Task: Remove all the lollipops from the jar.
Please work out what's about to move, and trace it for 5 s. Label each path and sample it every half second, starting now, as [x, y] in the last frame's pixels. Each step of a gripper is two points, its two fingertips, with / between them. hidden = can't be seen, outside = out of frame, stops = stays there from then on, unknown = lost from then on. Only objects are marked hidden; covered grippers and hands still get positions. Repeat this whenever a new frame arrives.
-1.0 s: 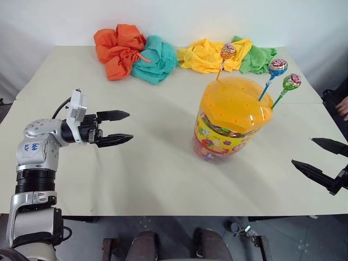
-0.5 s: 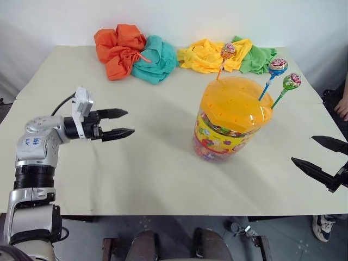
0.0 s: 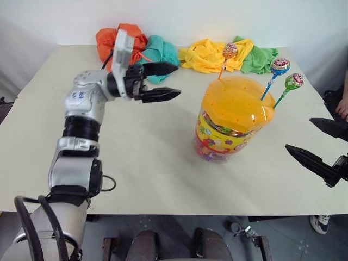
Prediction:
orange lollipop: [226, 58] [226, 58] [227, 57] [192, 67] [155, 92] [146, 110] [137, 128] [132, 139] stops
green lollipop: [289, 87] [289, 87] [289, 87] [289, 87] [289, 87] [289, 87] [289, 87] [289, 87] [289, 87] [300, 68] [345, 49]
blue lollipop: [276, 74] [276, 74] [276, 74] [276, 74] [276, 74] [276, 74] [276, 74] [276, 74] [276, 74] [283, 70] [290, 71]
left gripper: [178, 67]/[181, 92] [217, 58]/[224, 79] [231, 64]/[234, 70] [195, 72]/[198, 76] [159, 96]/[160, 98] [159, 94]/[162, 103] [160, 92]/[164, 108] [164, 88]/[165, 113] [166, 89]/[161, 120] stops
right gripper: [309, 120]/[285, 145] [310, 125]/[282, 148] [315, 125]/[284, 147] [311, 127]/[284, 152] [299, 135]/[278, 163] [304, 122]/[281, 148] [310, 109]/[285, 134] [307, 96]/[281, 118] [292, 81]/[272, 97] [288, 70]/[286, 73] [331, 56]/[328, 59]

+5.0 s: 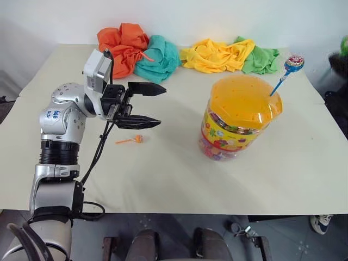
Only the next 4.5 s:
green lollipop: [345, 49] [302, 149] [287, 159] [283, 159] [283, 159] [283, 159] [283, 159] [283, 159] [283, 159] [287, 160]
blue lollipop: [290, 71] [281, 69] [284, 69] [282, 69] [284, 69] [287, 67] [314, 43] [322, 140] [281, 153] hidden
left gripper: [166, 90]/[161, 122] [165, 95]/[160, 125] [163, 97]/[158, 126] [163, 96]/[158, 127] [161, 92]/[157, 123] [158, 92]/[153, 124] [164, 92]/[158, 124] [171, 99]/[165, 130] [171, 101]/[164, 132] [157, 100]/[157, 125]
right gripper: [331, 56]/[328, 59] [296, 149]/[294, 151] [298, 132]/[285, 137] [314, 99]/[287, 108] [269, 75]/[250, 92] [259, 70]/[256, 74] [281, 44]/[278, 48] [302, 139]/[300, 141] [276, 151]/[274, 153] [297, 125]/[275, 135]

